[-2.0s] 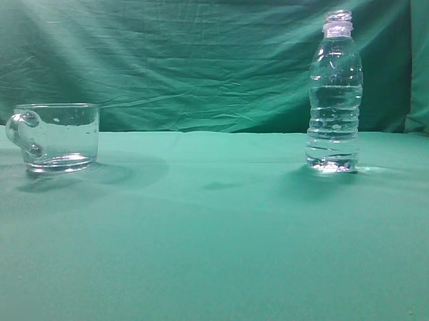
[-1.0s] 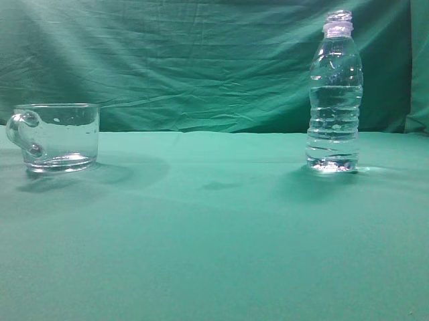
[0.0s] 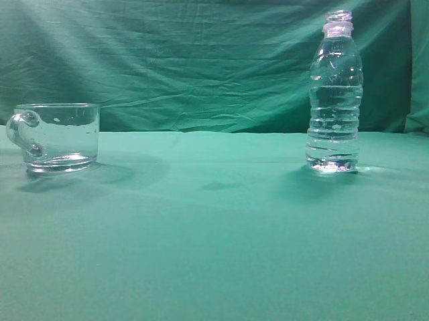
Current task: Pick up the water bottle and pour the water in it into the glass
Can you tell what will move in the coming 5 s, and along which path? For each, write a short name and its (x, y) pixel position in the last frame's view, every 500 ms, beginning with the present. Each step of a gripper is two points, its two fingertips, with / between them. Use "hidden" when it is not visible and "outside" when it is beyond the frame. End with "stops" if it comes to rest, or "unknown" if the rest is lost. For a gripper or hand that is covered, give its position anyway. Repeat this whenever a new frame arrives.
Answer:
clear plastic water bottle: (334, 94) (334, 94) (334, 94) (334, 94) (334, 94) (330, 88) (323, 77) (297, 57) (226, 11) (176, 19) (152, 48)
robot's right gripper: outside outside outside (353, 55)/(410, 60) (304, 107)/(354, 112) (294, 114)/(334, 118) (304, 115)/(324, 116) (270, 57)/(289, 57) outside (156, 40)/(170, 31) (141, 93)/(151, 82)

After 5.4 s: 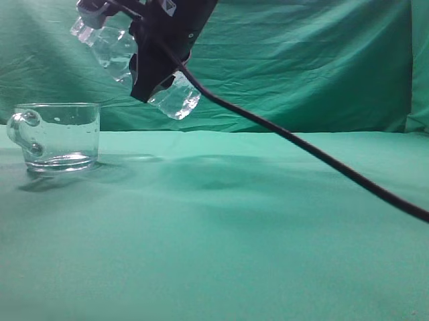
clear plastic water bottle: (135, 69) (119, 52) (126, 72) (140, 71) (141, 67) (142, 66) (143, 64) (143, 62) (186, 47) (255, 25) (323, 4)
robot's right gripper: (142, 93)/(149, 79) (124, 78)/(132, 64) (134, 96)/(137, 80) (153, 92)/(152, 76) (153, 87)/(150, 70) (155, 84)/(151, 67) (155, 83)/(152, 66) (156, 83)/(152, 66) (153, 92)/(165, 80) (178, 17)/(198, 15) outside

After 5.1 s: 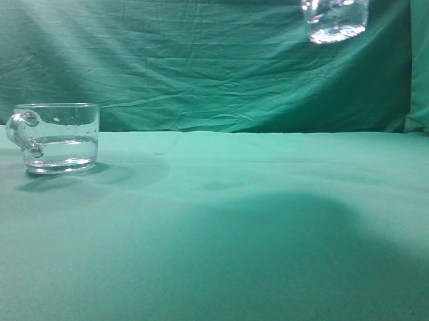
clear plastic water bottle: (334, 0) (366, 42) (353, 94) (342, 94) stops
robot's right gripper: outside (354, 58)/(374, 62) (329, 114)/(347, 118) (310, 113)/(345, 118) (310, 25)/(350, 36) outside outside stops

